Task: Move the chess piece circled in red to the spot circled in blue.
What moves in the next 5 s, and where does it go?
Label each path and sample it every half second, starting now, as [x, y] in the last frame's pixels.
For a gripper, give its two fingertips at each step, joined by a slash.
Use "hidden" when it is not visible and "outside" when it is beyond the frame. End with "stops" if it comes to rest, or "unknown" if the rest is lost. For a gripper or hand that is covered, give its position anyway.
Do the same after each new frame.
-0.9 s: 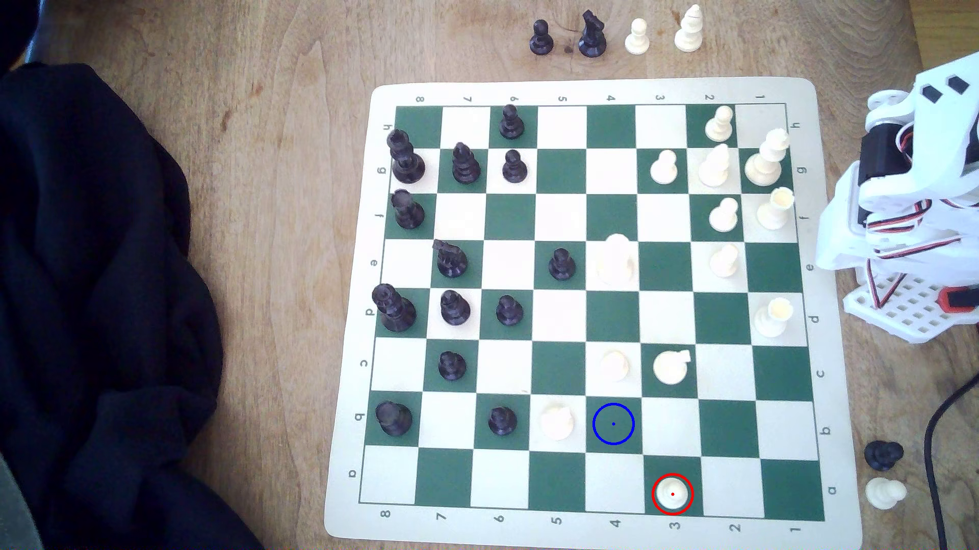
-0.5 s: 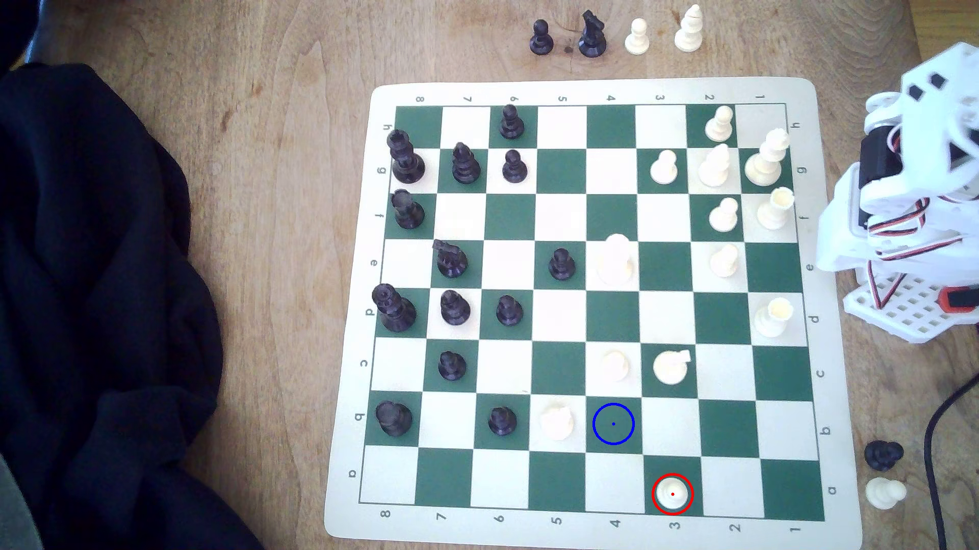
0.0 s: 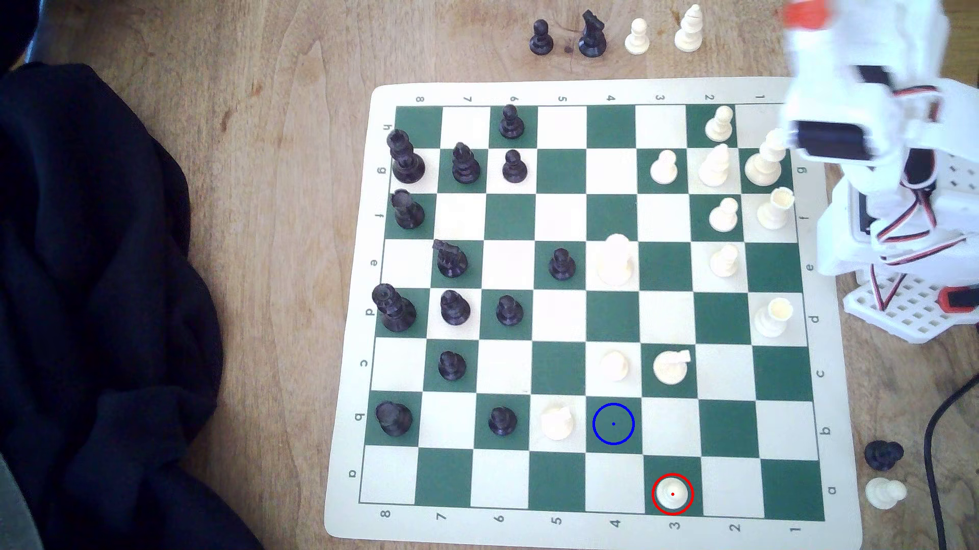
gripper: [765, 12]/[765, 11] [611, 155]/[611, 149] [700, 294]/[686, 274] [727, 387]/[694, 362] [710, 445]/[679, 422] [702, 473]/[675, 454] [691, 490]/[666, 473] [679, 504]/[657, 489] [683, 499]/[663, 485] [691, 498]/[683, 493] [680, 472]/[672, 466]

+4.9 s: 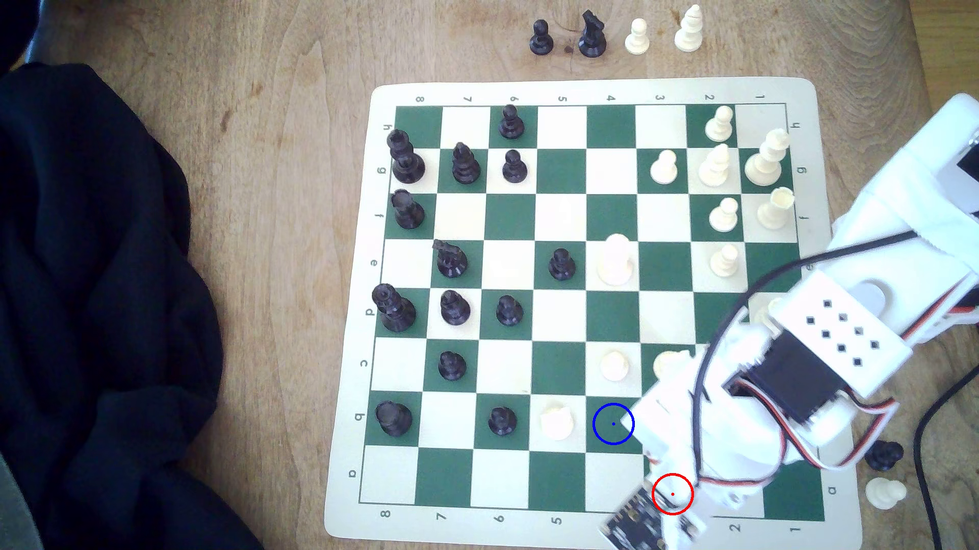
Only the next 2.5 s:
gripper: [688, 480]/[680, 474] [640, 446]/[633, 439] [627, 438]/[620, 431] [624, 438]/[618, 432] [627, 437]/[620, 430] [635, 432]/[610, 409]

